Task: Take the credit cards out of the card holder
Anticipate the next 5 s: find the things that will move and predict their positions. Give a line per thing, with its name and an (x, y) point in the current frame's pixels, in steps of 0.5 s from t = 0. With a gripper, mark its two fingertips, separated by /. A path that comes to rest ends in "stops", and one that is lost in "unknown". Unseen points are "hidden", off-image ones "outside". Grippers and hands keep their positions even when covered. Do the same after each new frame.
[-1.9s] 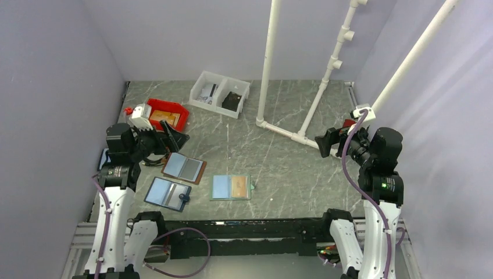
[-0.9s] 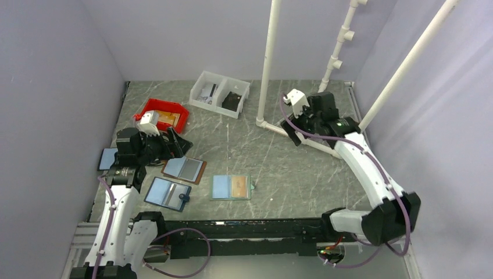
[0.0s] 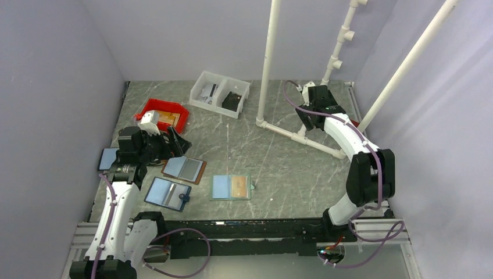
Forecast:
red card holder: (349, 127) (349, 127) hidden hidden hidden hidden hidden hidden (339, 130) stops
robot's right gripper: (313, 123)/(333, 113) (320, 129)/(338, 119) (329, 135)/(347, 126) (334, 136)/(351, 128) (336, 137)/(346, 133) (340, 138)/(351, 133) (344, 139)/(346, 138) (333, 136)/(334, 136) (325, 127)/(325, 127) (322, 136)/(337, 130) (330, 139)/(345, 133)

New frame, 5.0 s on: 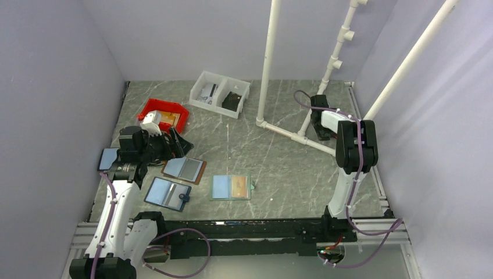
red card holder: (339, 130) hidden (330, 133) (329, 133) (329, 133) (329, 132) (328, 130) (322, 127) (283, 150) (273, 163) (273, 162)
robot's left gripper: (175, 147)/(192, 145) (175, 147)/(193, 145) (175, 146)/(192, 145) (175, 145)/(192, 144) (175, 145)/(192, 144) (175, 145)/(193, 144) (175, 145)/(193, 144) (176, 145)/(193, 144) (177, 145)/(194, 144) (184, 144)/(198, 145) (211, 162)/(223, 165)
robot's right gripper: (330, 139)/(344, 133) (337, 137)/(337, 137) (328, 133)/(328, 133) (325, 125)/(326, 125) (320, 135)/(329, 130) (326, 138)/(332, 134) (331, 134)/(331, 134) (329, 122)/(329, 122) (287, 147)/(287, 147) (272, 180)/(272, 169) (275, 165)/(278, 152)

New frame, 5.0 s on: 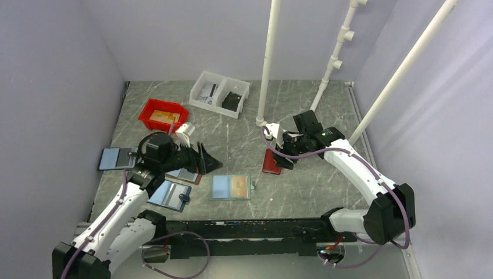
red card holder: (273, 162) (273, 162) (273, 162) (273, 162) (272, 162) (267, 163) (263, 167) stops
robot's left gripper: (210, 161)/(222, 163) (232, 171)/(247, 173) (243, 170)/(256, 168) (254, 166)/(266, 162) (261, 166)/(270, 163) (259, 171)/(263, 170) (257, 173)/(258, 173) stops
robot's right gripper: (275, 165)/(278, 152) (275, 164)/(280, 153) (275, 162)/(282, 153) (277, 160)/(285, 152) (277, 160)/(283, 155) (268, 161)/(272, 157) (263, 164)/(267, 155) (265, 170)/(268, 161) (263, 172)/(266, 162) (261, 172)/(263, 164) (262, 169)/(262, 167)

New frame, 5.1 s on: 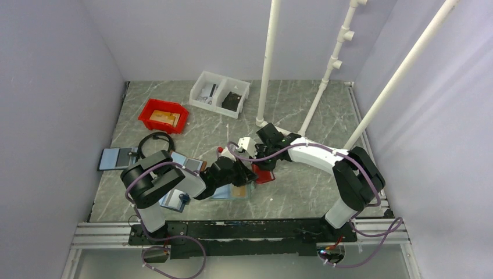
robot's left gripper: (257, 176)/(258, 176) (256, 177)/(257, 177) (254, 176)/(254, 176) (242, 170)/(252, 168) (224, 167)/(240, 167) (231, 174)/(248, 180) (243, 178)/(261, 191) (254, 175)/(271, 191) (253, 172)/(269, 181) (256, 169)/(271, 177) (258, 167)/(268, 173)
robot's right gripper: (261, 169)/(262, 167) (267, 164)/(267, 163) (273, 159)/(274, 158) stops

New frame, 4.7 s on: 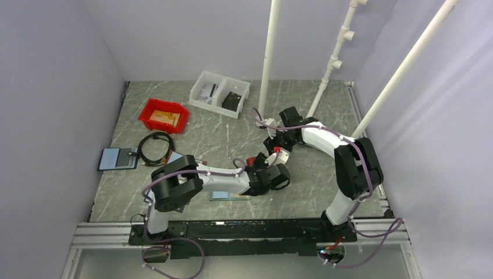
red card holder: (257, 168) (256, 166) (251, 167) (246, 167) (247, 167) (247, 168) (247, 167) stops
robot's left gripper: (257, 167)/(271, 175) (261, 169)/(264, 170) (253, 167)/(253, 167) (244, 168)/(244, 168) (246, 167)/(246, 167) (246, 167)/(246, 167) (230, 161)/(230, 161) (224, 171)/(224, 171) (219, 173)/(225, 171) (220, 166)/(232, 165) (239, 160)/(256, 162)
robot's right gripper: (271, 162)/(276, 157) (271, 163)/(276, 157) (271, 163)/(274, 160) (271, 163)/(271, 162) (260, 166)/(264, 161) (261, 163)/(262, 163) (266, 154)/(266, 154) (271, 156)/(271, 156) (270, 161)/(274, 157) (267, 158)/(271, 153) (270, 156)/(273, 151)

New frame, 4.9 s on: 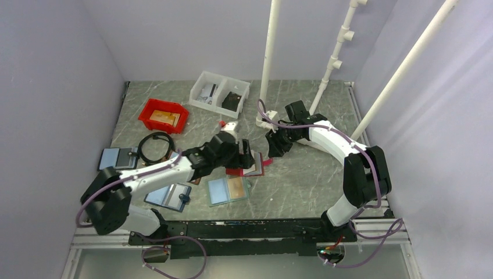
robot's left gripper: (237, 160)/(254, 161) (241, 162)/(258, 165) (235, 166)/(250, 168) (229, 167)/(238, 167) (226, 168)/(231, 168) (222, 161)/(233, 161) (235, 156)/(247, 158) (249, 165)/(259, 167) (253, 162)/(263, 164) (255, 159)/(265, 161) (259, 165)/(263, 166)
robot's right gripper: (269, 156)/(273, 151) (271, 154)/(276, 149) (271, 154)/(275, 149) (267, 158)/(271, 153) (263, 162)/(266, 157) stops

